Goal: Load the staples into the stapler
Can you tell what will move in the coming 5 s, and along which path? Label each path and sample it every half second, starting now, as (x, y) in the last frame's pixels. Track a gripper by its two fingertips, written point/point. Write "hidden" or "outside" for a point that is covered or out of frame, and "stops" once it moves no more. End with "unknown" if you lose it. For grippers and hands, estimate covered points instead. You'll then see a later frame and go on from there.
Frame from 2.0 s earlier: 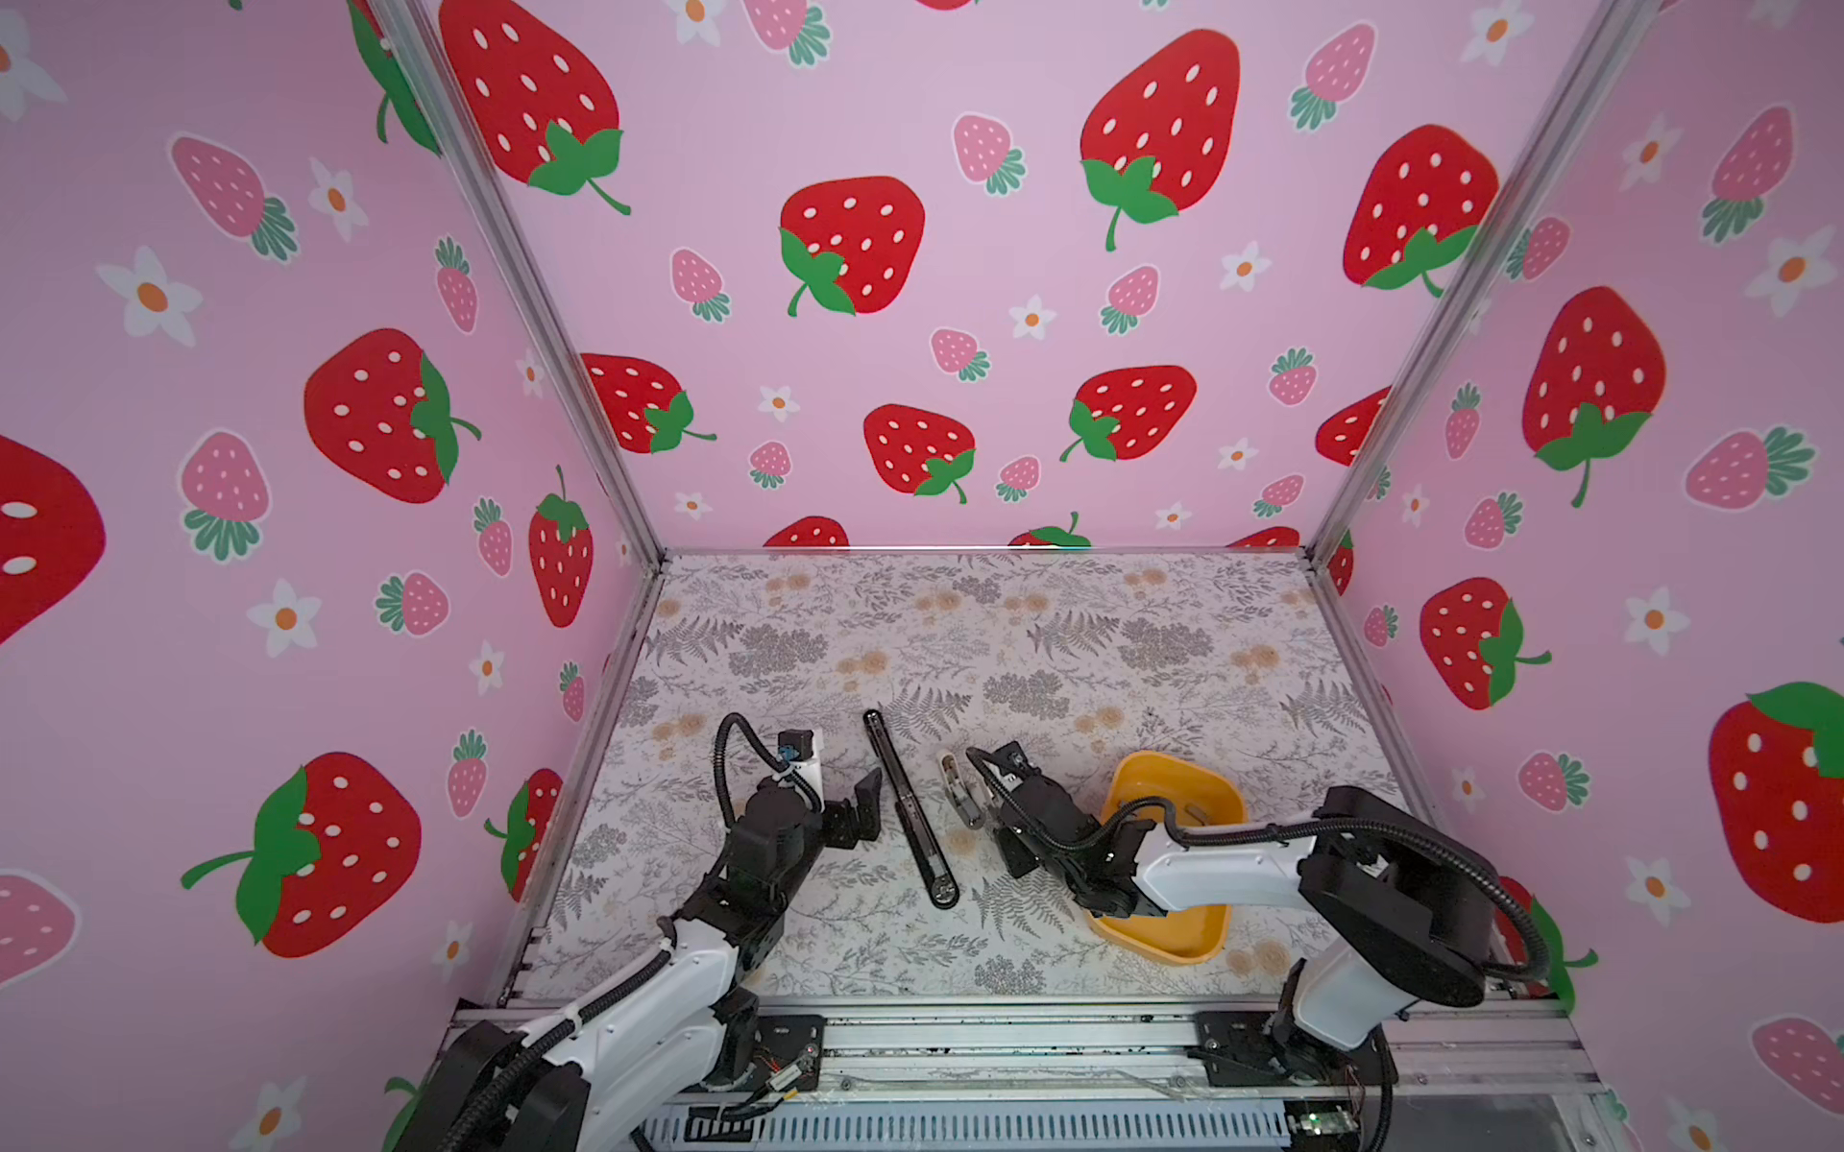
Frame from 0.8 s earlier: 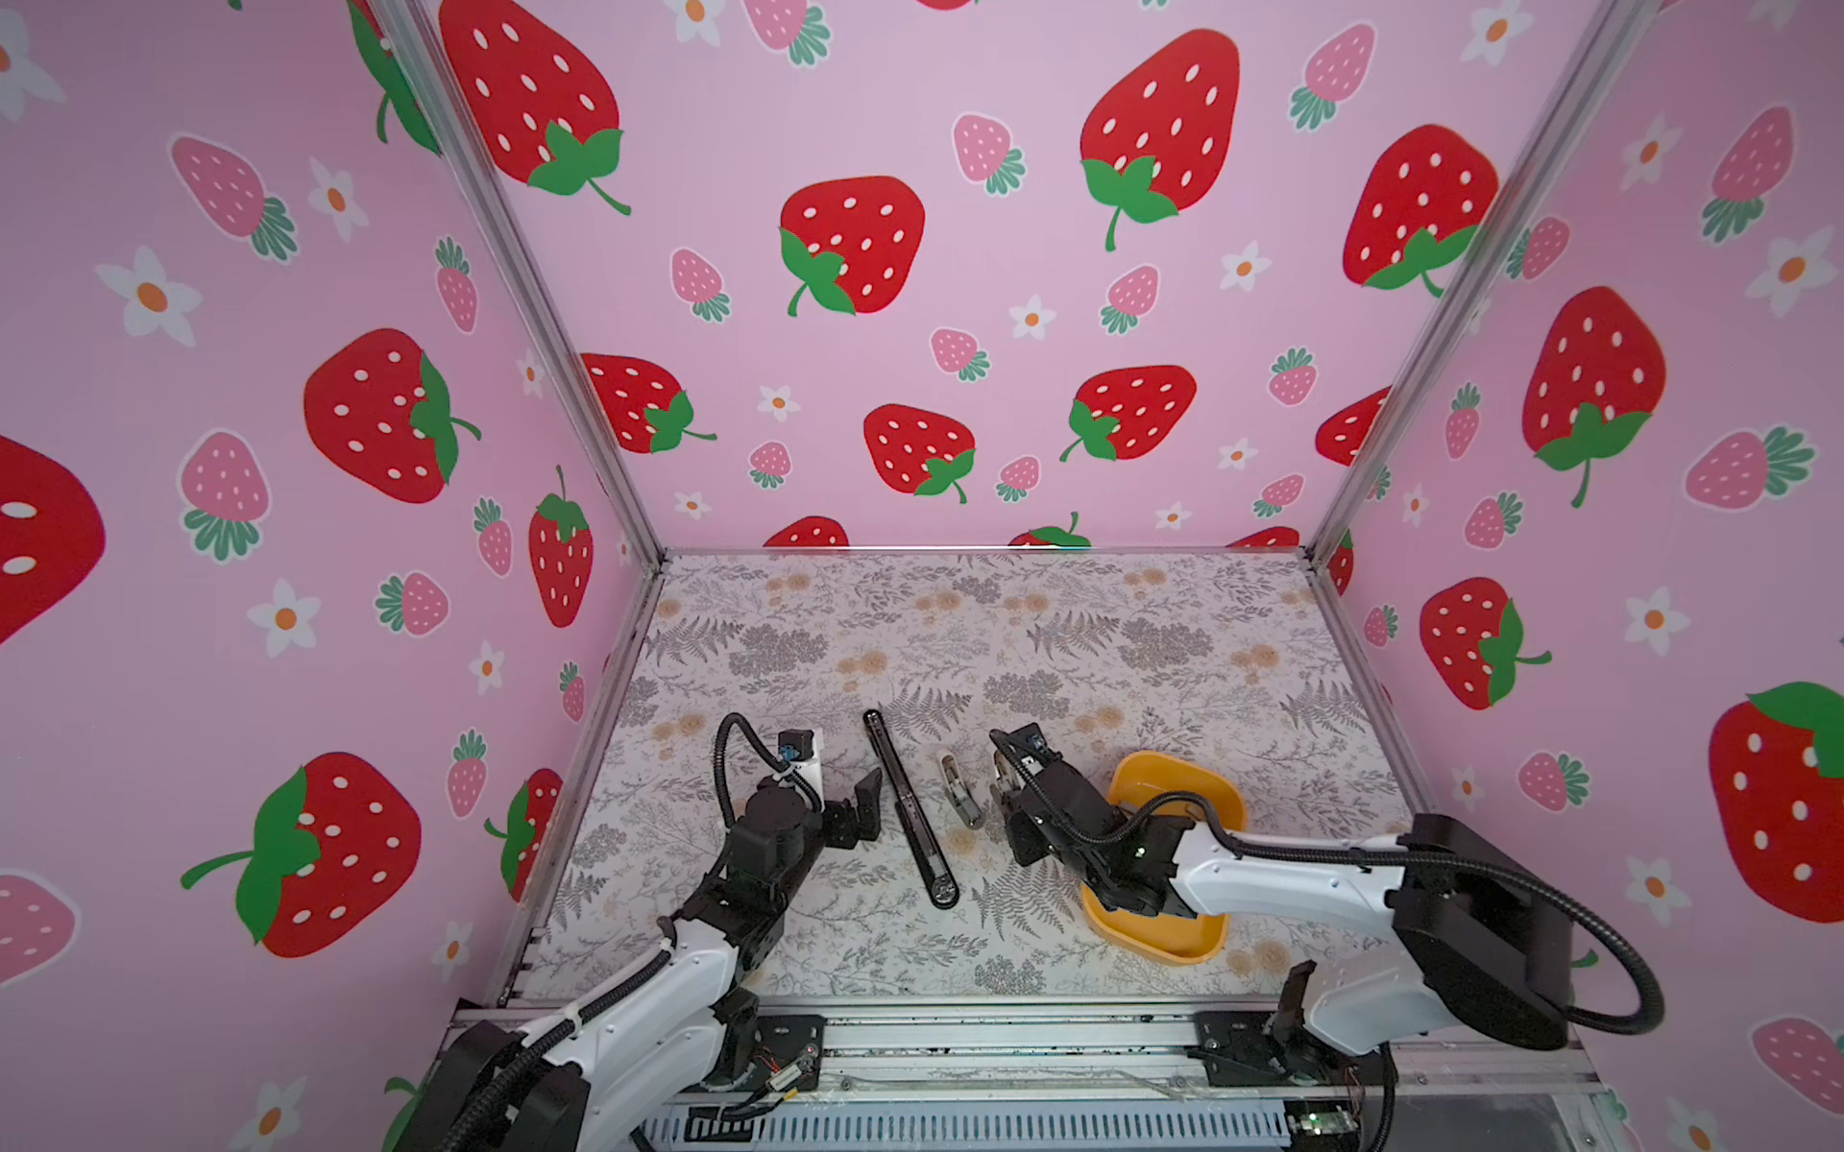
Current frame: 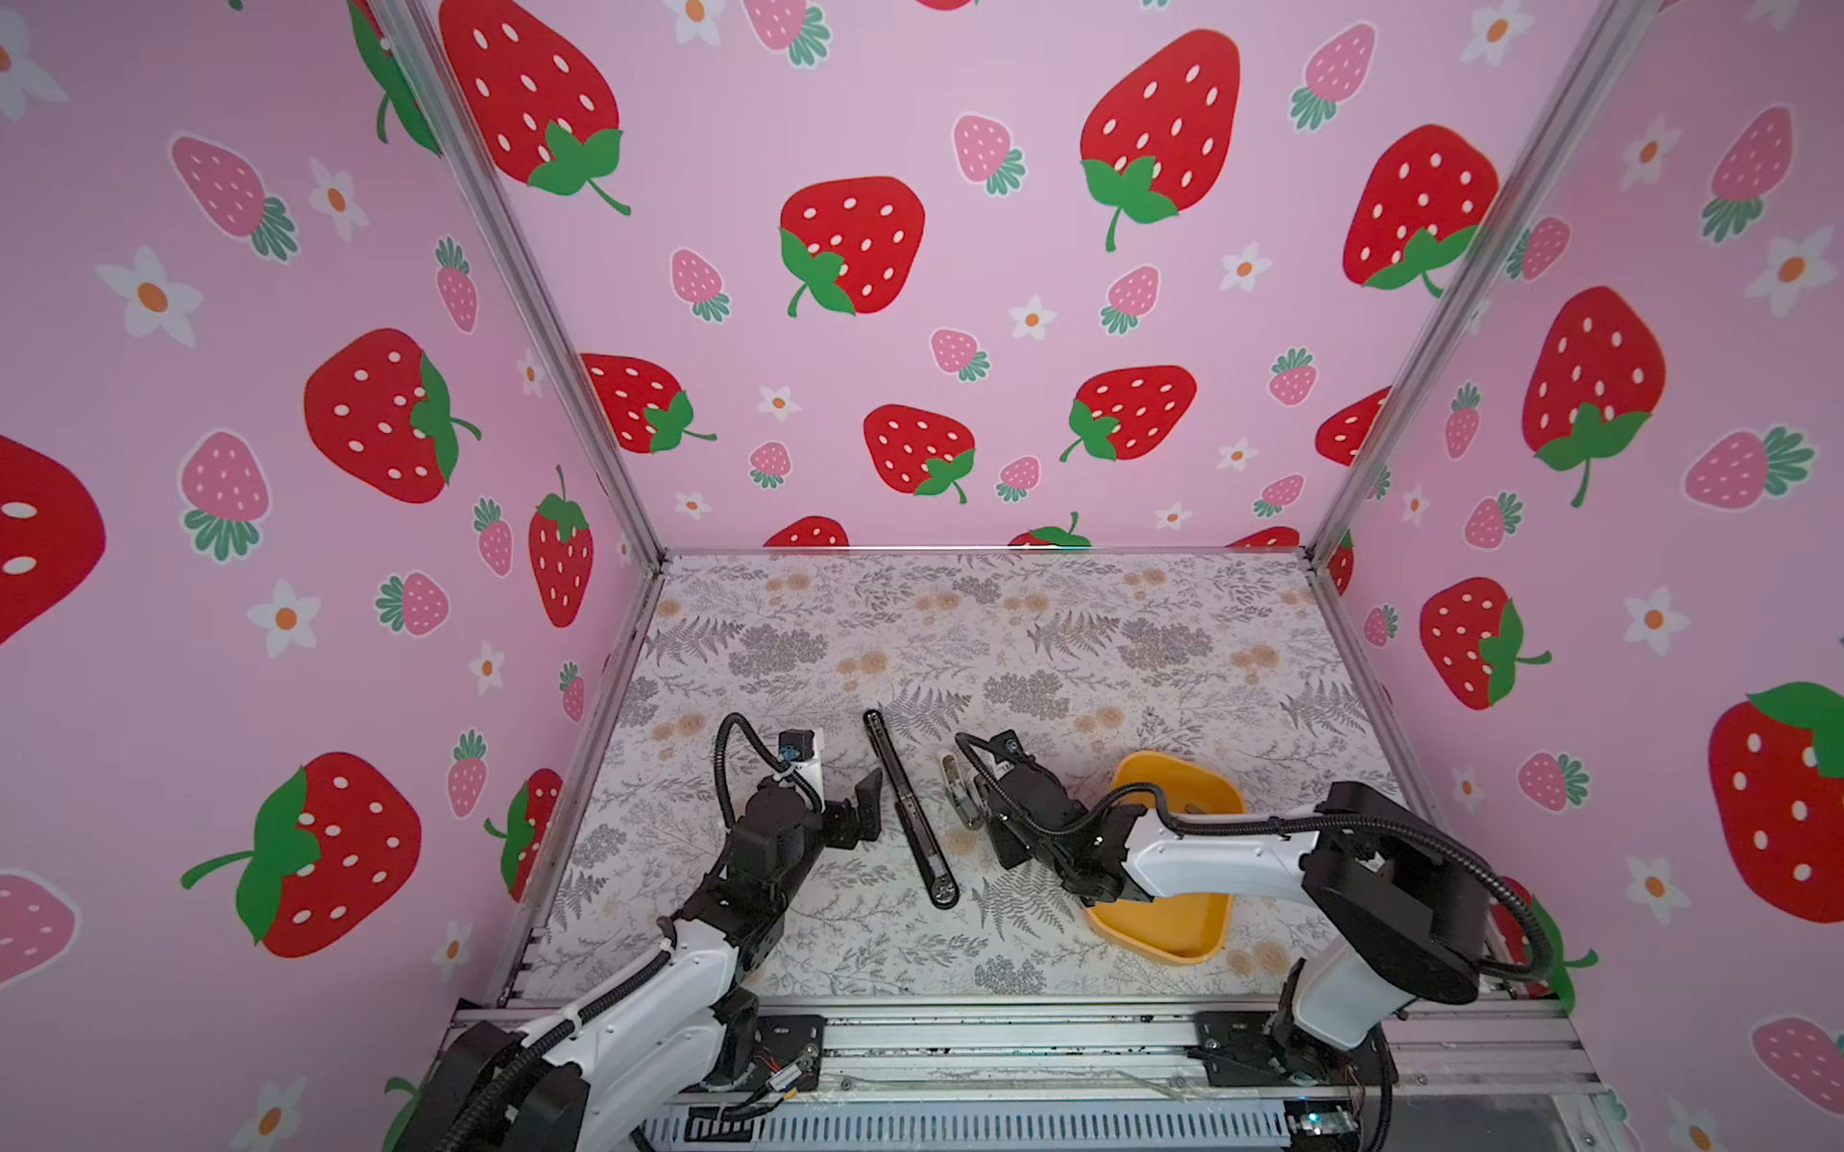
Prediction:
yellow tray: (1164, 855) (1164, 855) (1164, 855) (1164, 855) (1164, 855) (1164, 855) (1164, 855) (1163, 853) (1161, 842) (1158, 809) (1158, 809)
strip of staples: hidden hidden hidden hidden hidden hidden (1135, 850) (1135, 848) (1133, 839) (1126, 812) (1126, 812)
right gripper: (974, 804)/(982, 798) (974, 804)/(982, 798) (974, 806)/(982, 801) (970, 809)/(978, 803) (993, 804)/(1001, 798) (1056, 799)/(1065, 794) (1149, 816)/(1161, 810) (1170, 805)/(1181, 799) (1170, 782)/(1181, 776) (1155, 753)/(1166, 747) (1144, 775)/(1155, 766)

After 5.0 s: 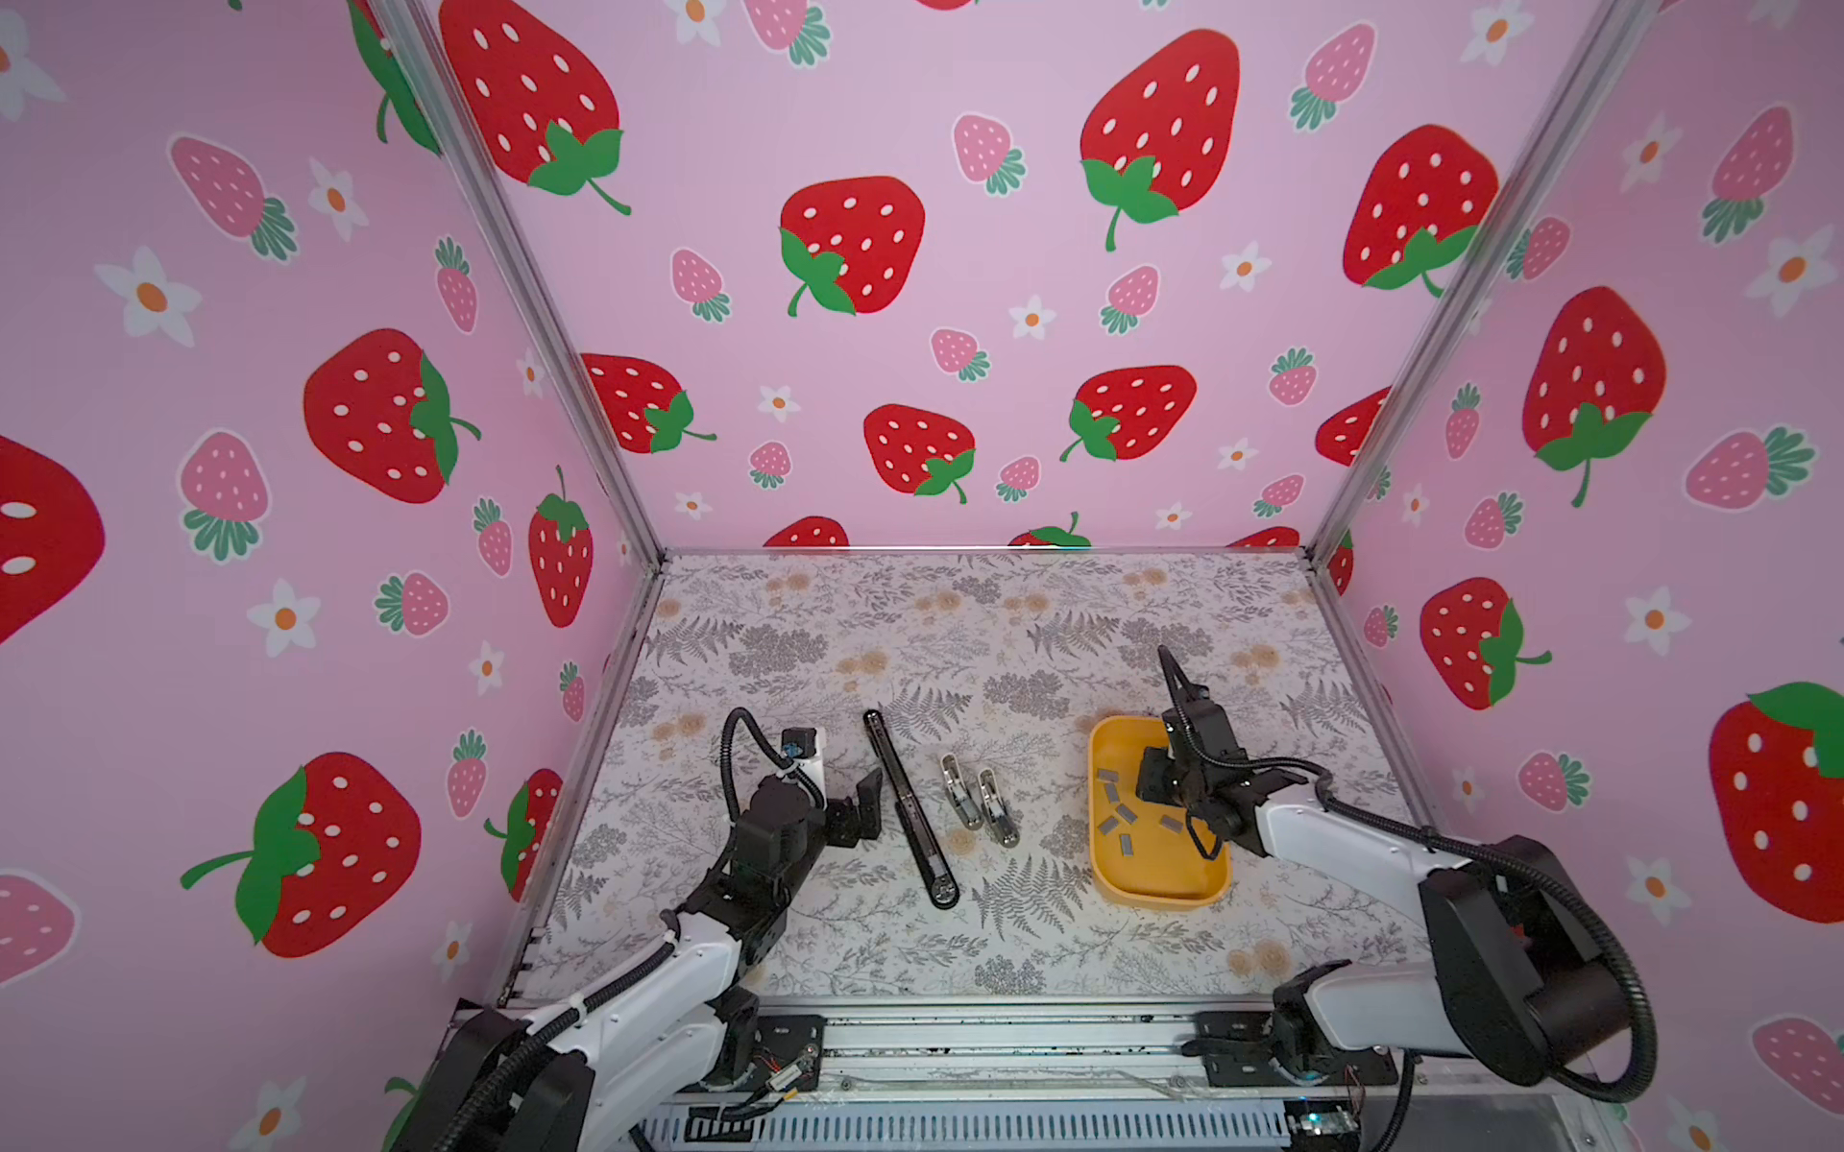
left gripper: (815, 766)/(879, 769) (810, 749)/(873, 749) (802, 732)/(863, 730) (817, 724)/(875, 723) (824, 723)/(885, 723) (824, 723)/(885, 723) (824, 723)/(885, 723) (824, 723)/(885, 723) (815, 721)/(875, 723) (799, 742)/(862, 740) (787, 747)/(850, 740)
right gripper: (1144, 775)/(1155, 766) (1141, 775)/(1152, 766) (1151, 780)/(1162, 771) (1132, 769)/(1143, 760) (1110, 805)/(1121, 794) (1112, 813)/(1123, 806) (1110, 815)/(1120, 809) (1112, 815)/(1121, 809) (1085, 781)/(1094, 775) (1030, 788)/(1038, 782) (1003, 798)/(1012, 793)

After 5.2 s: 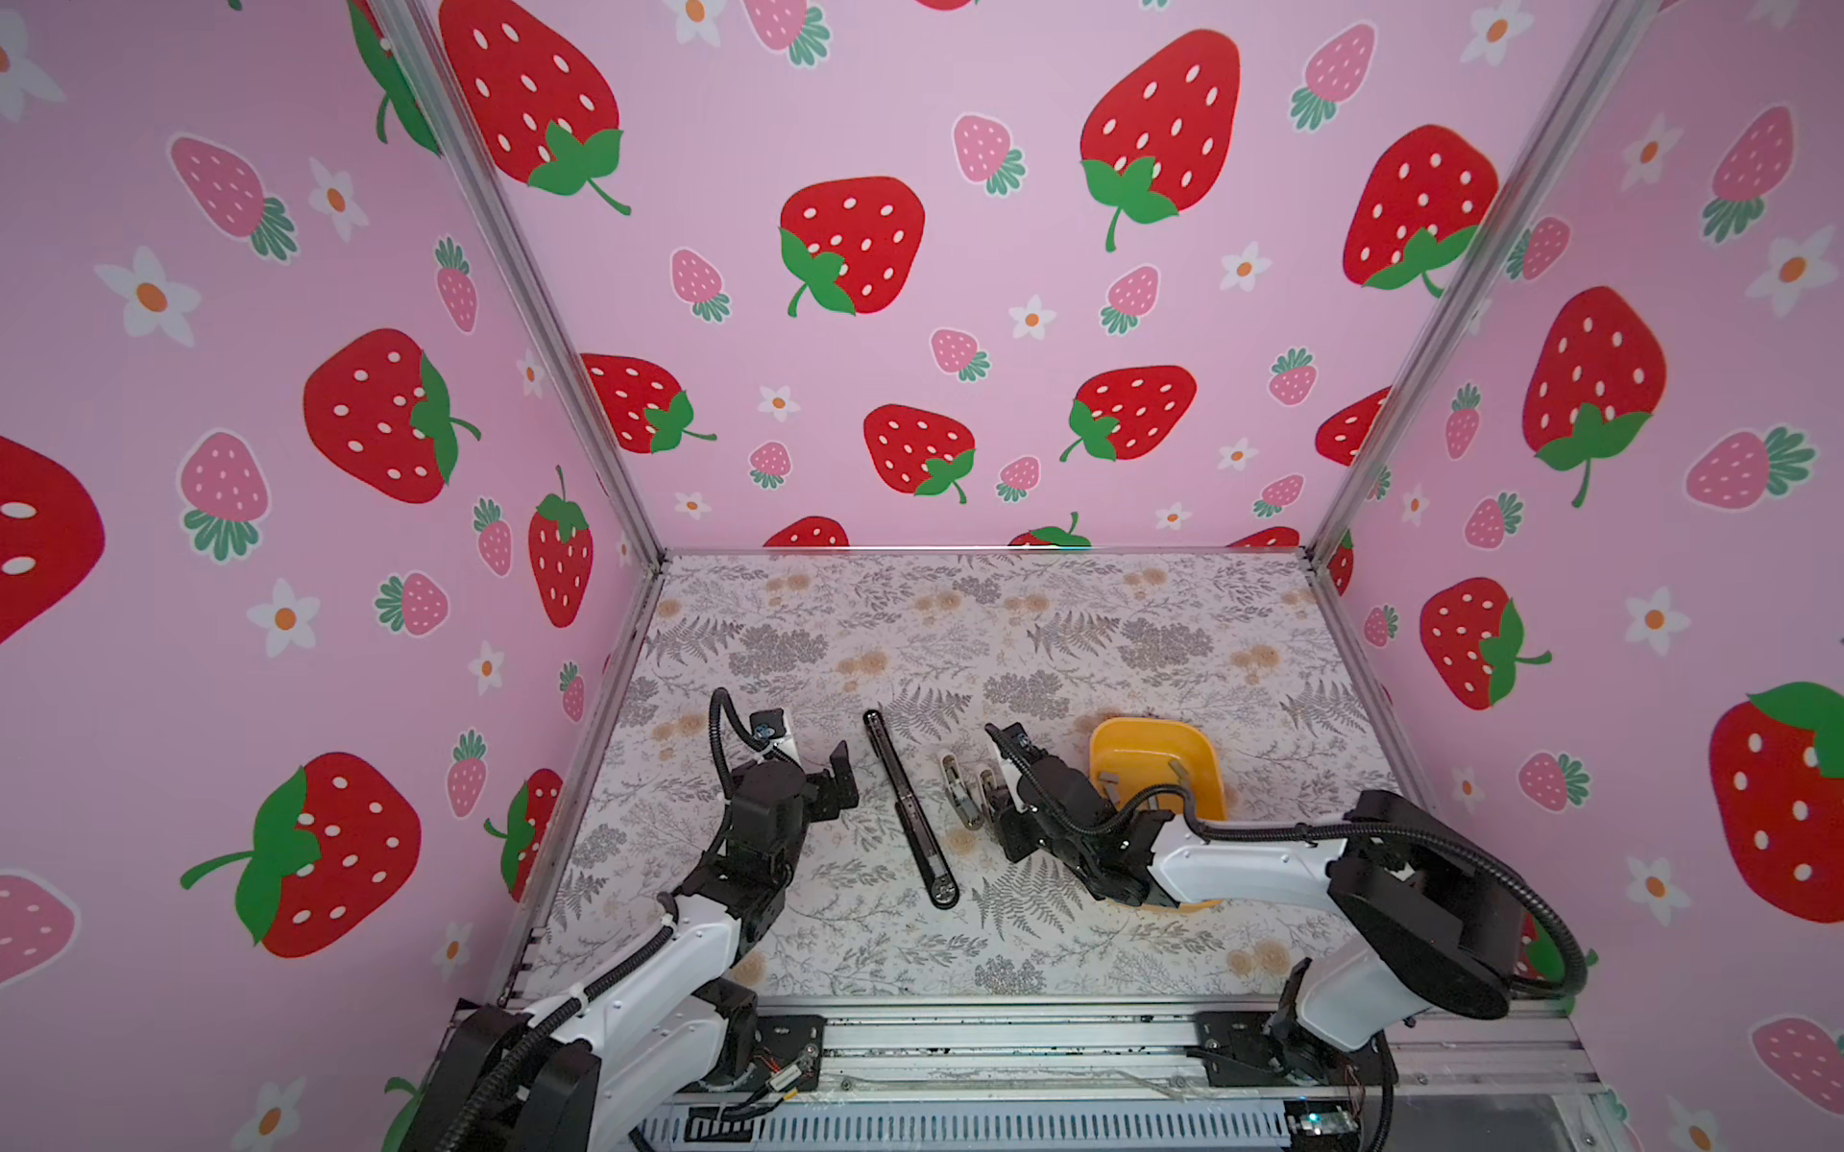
left gripper: (781, 749)/(844, 740) (779, 746)/(843, 737) (778, 743)/(841, 734) (778, 743)/(841, 734) (777, 743)/(841, 734) (779, 741)/(845, 730) (795, 733)/(859, 727) (792, 743)/(857, 734) (792, 756)/(855, 748) (810, 761)/(865, 756) (838, 749)/(885, 749)
right gripper: (991, 804)/(1000, 798) (991, 808)/(1000, 802) (991, 812)/(1000, 806) (994, 820)/(1003, 814) (994, 827)/(1003, 821) (969, 842)/(983, 832) (914, 889)/(938, 874) (920, 885)/(946, 871) (924, 889)/(950, 875) (932, 886)/(958, 872) (936, 881)/(962, 867)

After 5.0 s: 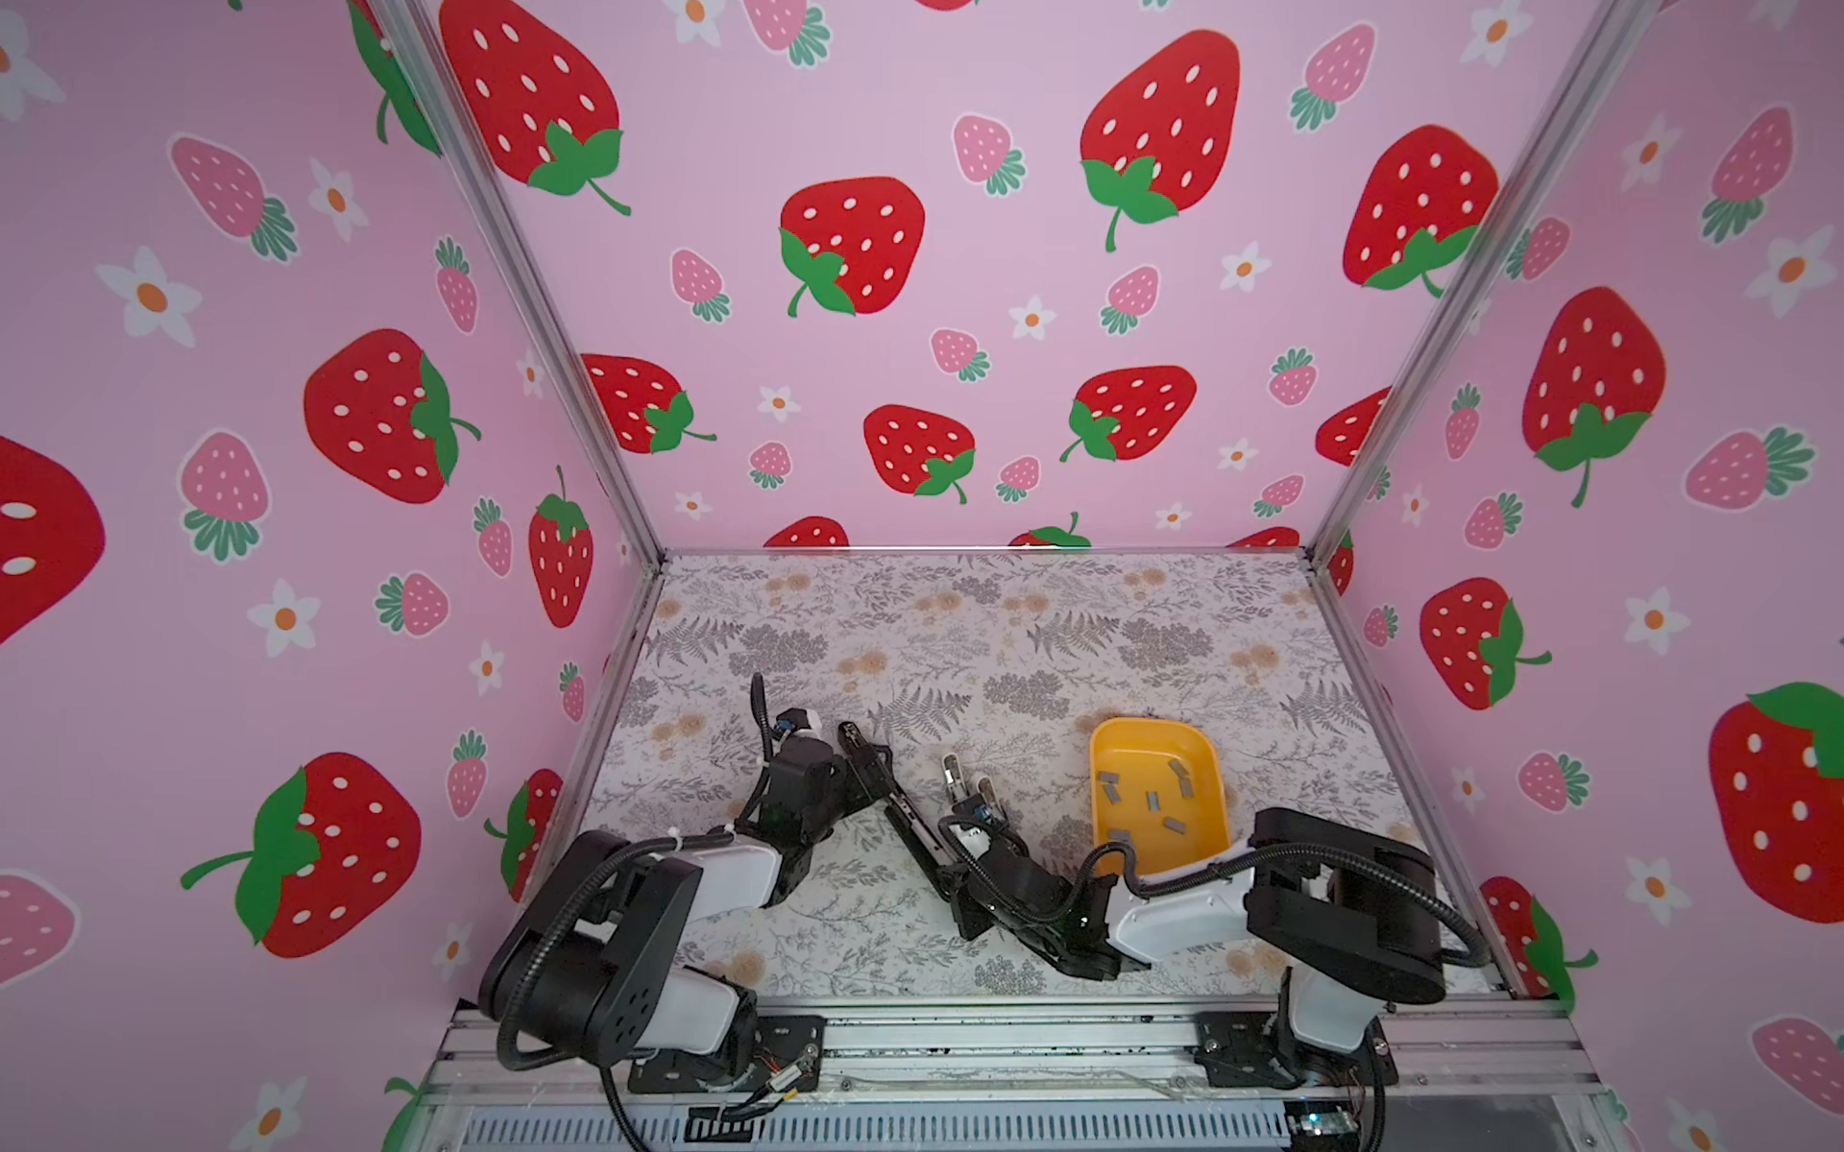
black stapler: (905, 821) (904, 825) (902, 836) (904, 857) (912, 874) (922, 887) stops
left gripper: (838, 749)/(885, 749) (841, 727)/(889, 726) (841, 725)/(890, 728) (855, 732)/(905, 741) (873, 758)/(923, 771) (899, 788)/(949, 806) (887, 790)/(941, 802) (869, 787)/(930, 793) stops
right gripper: (936, 881)/(962, 867) (932, 888)/(958, 873) (928, 895)/(954, 881) (926, 902)/(952, 888) (930, 910)/(956, 896) stops

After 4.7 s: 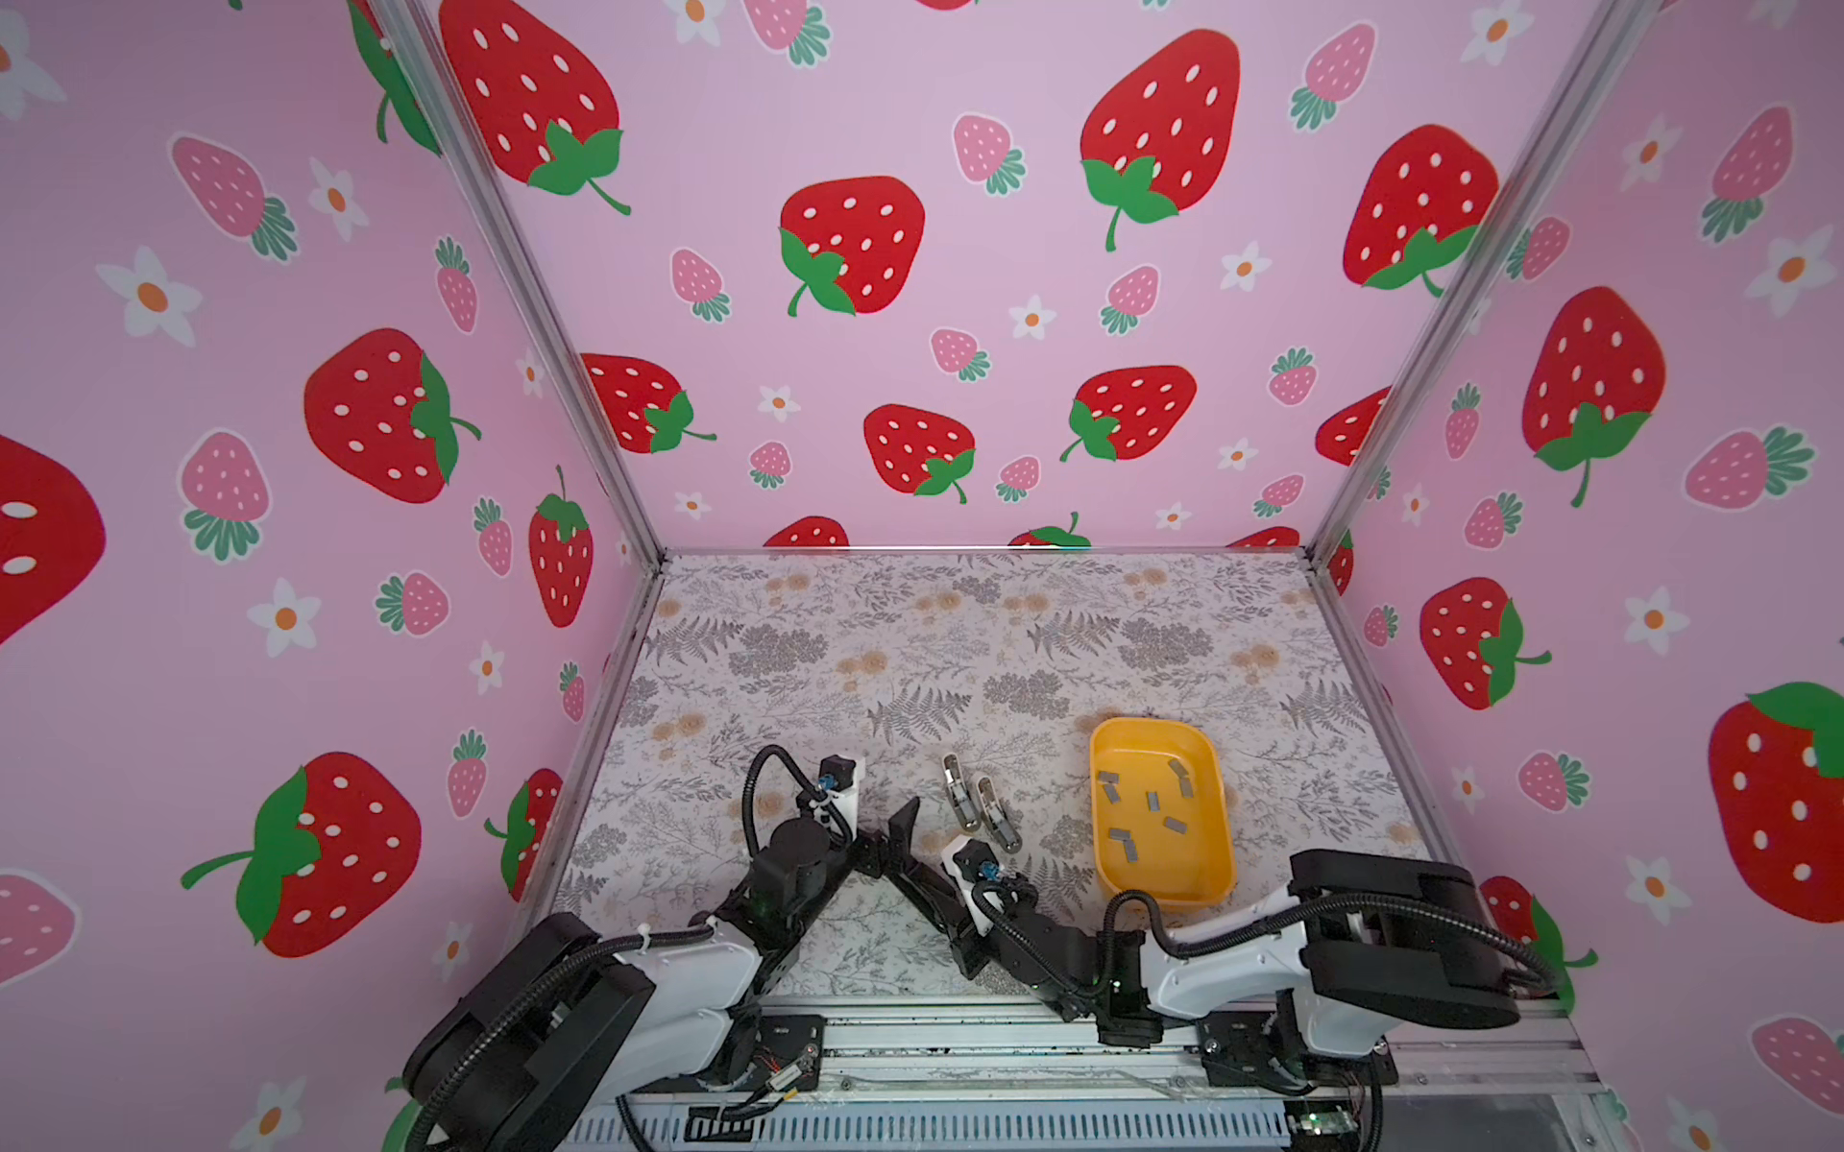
black stapler: (922, 887) (919, 887) (916, 890) (913, 890) (906, 890) (898, 888) (882, 876) (871, 828) (864, 806) stops
left gripper: (862, 792)/(919, 798) (867, 789)/(922, 795) (867, 792)/(925, 798) (867, 789)/(925, 798) (867, 784)/(925, 791) (863, 774)/(920, 780) (827, 749)/(887, 748) (801, 726)/(860, 719) (799, 715)/(857, 707) (840, 714)/(898, 714) (868, 713)/(925, 718)
right gripper: (939, 916)/(965, 901) (933, 919)/(959, 904) (931, 919)/(957, 904) (928, 919)/(954, 904) (920, 924)/(946, 909) (908, 922)/(934, 908) (891, 912)/(917, 898) (874, 874)/(900, 861) (867, 855)/(897, 842) (916, 859)/(949, 844) (951, 844)/(984, 831)

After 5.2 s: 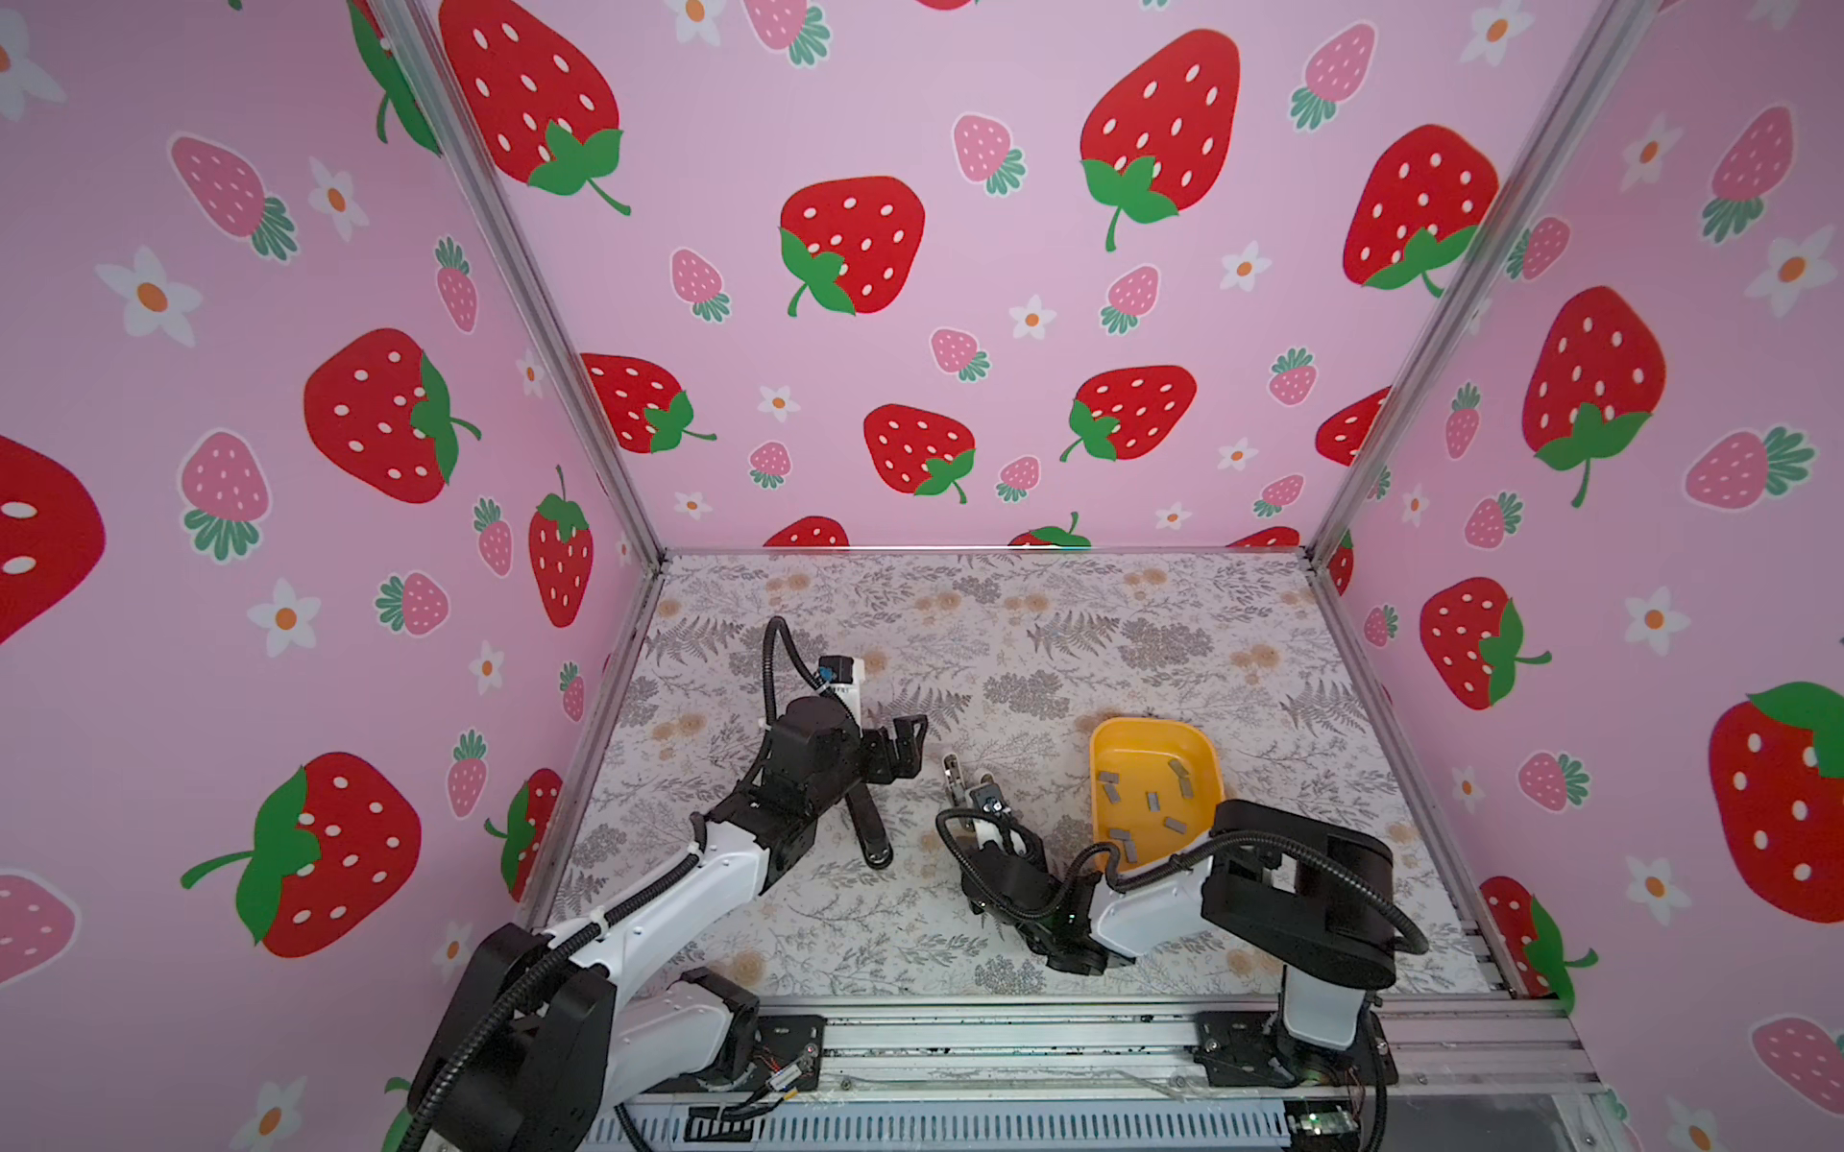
left gripper: (870, 711)/(928, 717) (876, 714)/(931, 720) (878, 718)/(923, 720) (895, 722)/(935, 726) (920, 734)/(960, 742) (885, 734)/(925, 737) (899, 749)/(936, 757) (931, 789)/(959, 806) (928, 772)/(959, 780) stops

